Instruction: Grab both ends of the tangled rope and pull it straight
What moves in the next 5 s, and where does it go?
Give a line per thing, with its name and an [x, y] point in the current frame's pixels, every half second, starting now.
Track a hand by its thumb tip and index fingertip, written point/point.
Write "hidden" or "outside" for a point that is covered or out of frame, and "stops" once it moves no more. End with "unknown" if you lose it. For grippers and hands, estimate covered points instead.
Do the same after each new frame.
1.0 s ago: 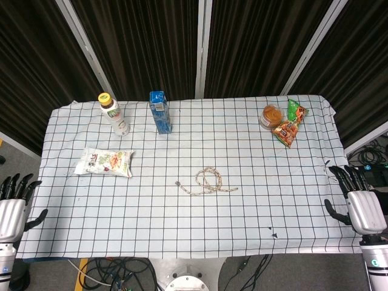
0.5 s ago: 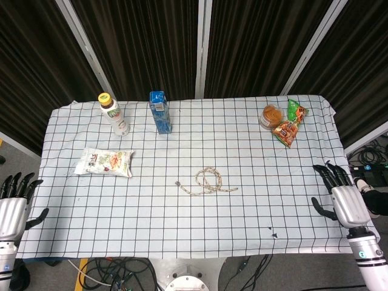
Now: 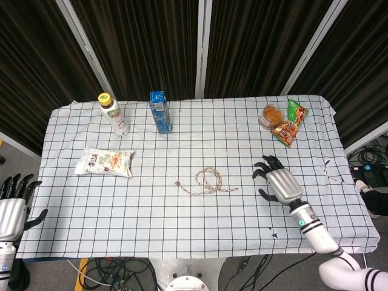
left robot hand: [47, 210]/[42, 182] [47, 209]/[42, 182] [47, 210]/[41, 182] [45, 210]/[41, 183] [45, 211]/[39, 184] [47, 210]/[41, 182] [79, 196]/[82, 168] [141, 194]/[149, 176] [171, 190]/[179, 176] [186, 192]/[191, 182] [188, 190]/[191, 185]
right robot hand: [260, 190]/[253, 177] [236, 193]/[232, 184] [231, 190]/[228, 186] [230, 192]/[228, 188] [230, 191]/[227, 188] [230, 190]/[229, 188] [233, 187]/[232, 184] [235, 182]/[233, 179] stops

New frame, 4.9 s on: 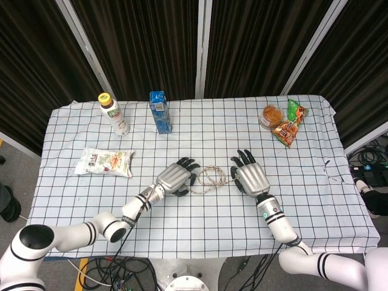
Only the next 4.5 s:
left robot hand: [188, 190]/[191, 185] [188, 190]/[190, 186] [188, 190]/[189, 187] [188, 190]/[189, 187] [175, 182]/[176, 179] [142, 180]/[143, 177] [124, 180]/[124, 177] [118, 181]/[119, 178] [119, 184]/[121, 176] [95, 181]/[96, 161]
right robot hand: [235, 181]/[233, 178] [235, 181]/[233, 178] [236, 180]/[234, 178] [237, 180]/[234, 178] [246, 178]/[244, 175] [277, 175]/[275, 172] [301, 176]/[299, 173] [306, 181]/[305, 178] [303, 184]/[300, 173] [317, 184]/[315, 163]

